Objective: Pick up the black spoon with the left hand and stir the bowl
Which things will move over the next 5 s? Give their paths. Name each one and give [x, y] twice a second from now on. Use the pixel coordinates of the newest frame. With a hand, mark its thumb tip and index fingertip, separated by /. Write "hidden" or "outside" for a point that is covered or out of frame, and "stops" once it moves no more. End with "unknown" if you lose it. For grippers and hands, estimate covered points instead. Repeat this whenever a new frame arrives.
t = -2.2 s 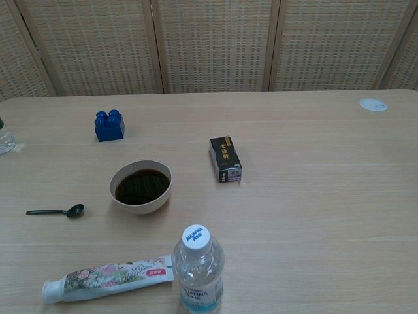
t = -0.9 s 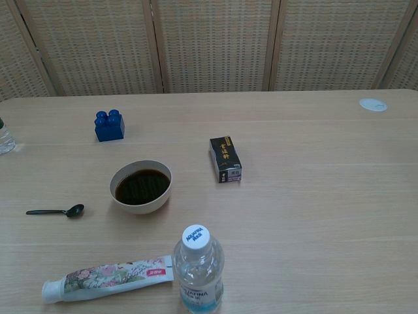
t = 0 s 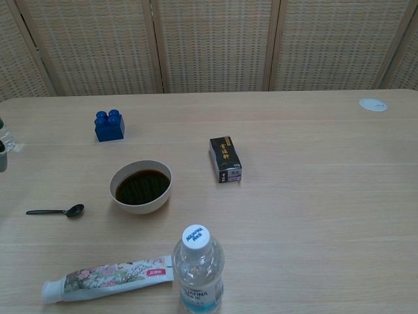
black plastic spoon: [58, 211] [58, 211] [58, 211] [58, 211] [58, 211] [55, 213] [50, 215] [49, 179] [77, 156] [112, 163] [133, 173]
left robot hand: [0, 185]/[2, 171] [10, 195]/[20, 184] [21, 208]/[29, 198] [30, 214]/[37, 205] [35, 214]/[40, 208] [34, 214]/[38, 210] [29, 215]/[33, 211] [28, 174]/[31, 169] [58, 141]/[63, 138] [102, 142]/[106, 138] [127, 152]/[132, 148]

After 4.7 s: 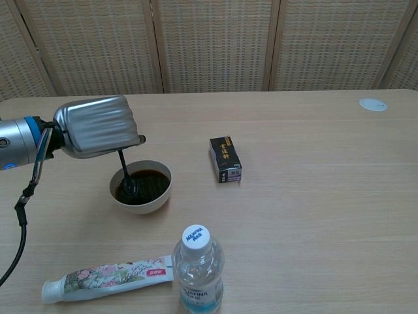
black plastic spoon: [125, 170] [138, 174] [147, 171] [135, 173] [148, 174] [144, 170] [136, 179] [148, 171] [138, 173] [142, 176] [144, 173]
left robot hand: [118, 148]/[122, 144] [133, 155]/[138, 151] [143, 152]/[147, 148] [129, 154]/[133, 150] [143, 155]/[148, 151] [140, 151]/[144, 147] [131, 160]/[135, 156] [142, 152]/[146, 148] [132, 154]/[137, 150] [137, 157]/[142, 153] [138, 154]/[143, 150]

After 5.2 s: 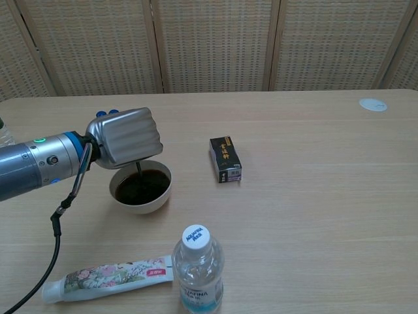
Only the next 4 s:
black plastic spoon: [140, 171] [142, 177] [150, 171] [141, 176] [149, 170] [134, 175] [136, 176] [139, 178] [139, 178]
left robot hand: [133, 152]/[138, 148] [136, 158]/[140, 154] [144, 152]/[148, 148] [136, 157]/[140, 153] [144, 152]/[148, 148] [125, 156]/[134, 151] [118, 156]/[148, 143] [93, 152]/[146, 112] [31, 133]/[62, 79]

